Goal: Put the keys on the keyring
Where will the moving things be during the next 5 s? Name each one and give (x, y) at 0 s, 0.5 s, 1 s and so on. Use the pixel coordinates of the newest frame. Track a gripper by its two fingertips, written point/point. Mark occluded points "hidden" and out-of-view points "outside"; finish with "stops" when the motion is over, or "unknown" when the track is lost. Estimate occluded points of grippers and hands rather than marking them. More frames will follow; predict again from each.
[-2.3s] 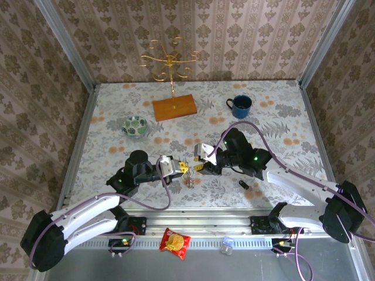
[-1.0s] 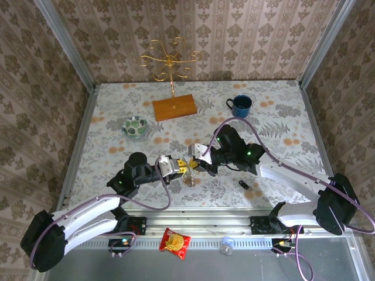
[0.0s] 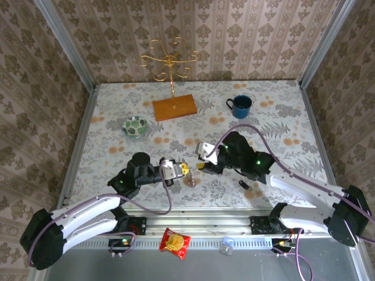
robot's left gripper: (188, 168)/(188, 169) (189, 168)/(189, 168) (189, 168)/(189, 168) (185, 161)/(185, 162) stops
robot's right gripper: (197, 165)/(200, 154) (224, 160)/(231, 158) (233, 180)/(243, 179) (235, 185)/(243, 185) (242, 183)/(250, 183) (245, 187)/(251, 187) (244, 189)/(248, 190) (245, 189)/(248, 190) (247, 189)/(247, 190) (230, 171)/(231, 171) (206, 165)/(206, 165)

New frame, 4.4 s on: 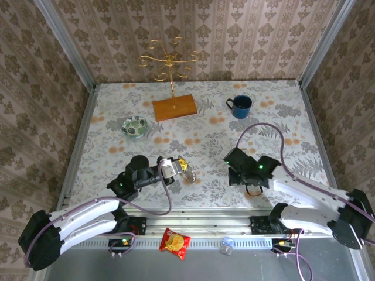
robot's right gripper: (236, 176)/(236, 176) (210, 166)/(211, 166) (198, 163)/(198, 163) (196, 163)/(196, 162) (194, 162)/(194, 162) (194, 161)/(194, 160) (195, 159)/(195, 159) (195, 160)/(195, 160) (194, 160)/(194, 160) (194, 160)/(196, 157) (199, 163)/(200, 157)

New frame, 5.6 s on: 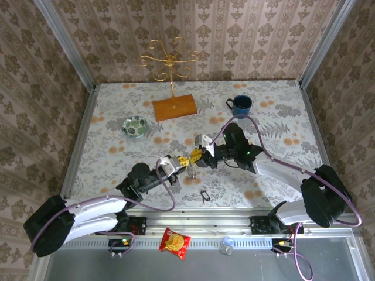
robot's left gripper: (188, 160)/(189, 160) (184, 157)/(188, 162) (184, 157)/(187, 161) (189, 163)/(189, 163) (189, 161)/(189, 162) (188, 160)/(189, 163) (189, 163)/(189, 163) (187, 160)/(187, 160) (185, 158)/(185, 159) (181, 156)/(181, 157) (180, 157)/(181, 157)
robot's right gripper: (190, 161)/(191, 157) (190, 156)/(190, 156) (189, 161)/(189, 160) (189, 164)/(188, 160) (191, 162)/(191, 157) (190, 163)/(190, 162) (191, 164)/(190, 159) (202, 166)/(205, 161) (210, 194)/(217, 191) (201, 193)/(207, 191) (202, 192)/(205, 191)

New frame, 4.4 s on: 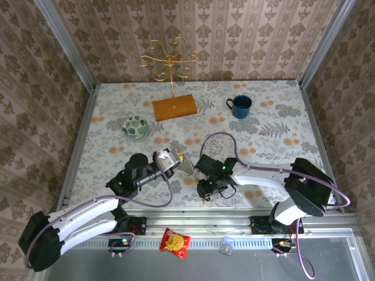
metal keyring with yellow handle: (185, 164) (184, 165) (184, 166) (183, 166) (183, 166) (183, 167) (186, 170) (189, 171) stops
key with black tag: (204, 196) (204, 196) (204, 196) (205, 196) (206, 193) (207, 179) hidden (198, 166) (195, 165) (193, 163) hidden
robot's left gripper: (182, 156)/(182, 156) (180, 157)/(181, 157) (180, 157)/(181, 157) (180, 157)/(181, 157) (180, 157)/(181, 157) (180, 159)/(180, 159) (185, 160)/(185, 160) (188, 164)/(188, 164) stops
robot's right gripper: (202, 194)/(209, 191) (201, 192)/(205, 191) (201, 190)/(203, 190) (201, 190)/(203, 190) (204, 190)/(204, 190) (206, 176)/(207, 175) (204, 161)/(205, 161) (199, 162)/(199, 161) (194, 165)/(194, 164) (193, 163)/(193, 163) (193, 160)/(194, 160)

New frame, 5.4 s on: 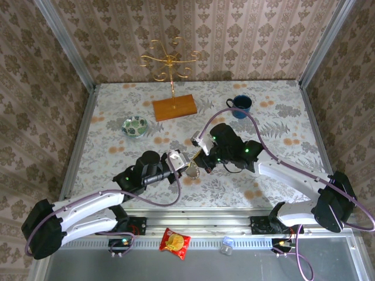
robot's right gripper: (194, 159)/(194, 159) (195, 162)/(199, 157) (197, 167)/(198, 157) (195, 166)/(195, 162) (194, 166)/(194, 165) (192, 167)/(192, 166) (198, 169)/(198, 160) (196, 169)/(197, 164) (197, 167)/(197, 167) (198, 169)/(198, 163) (196, 167)/(196, 162)

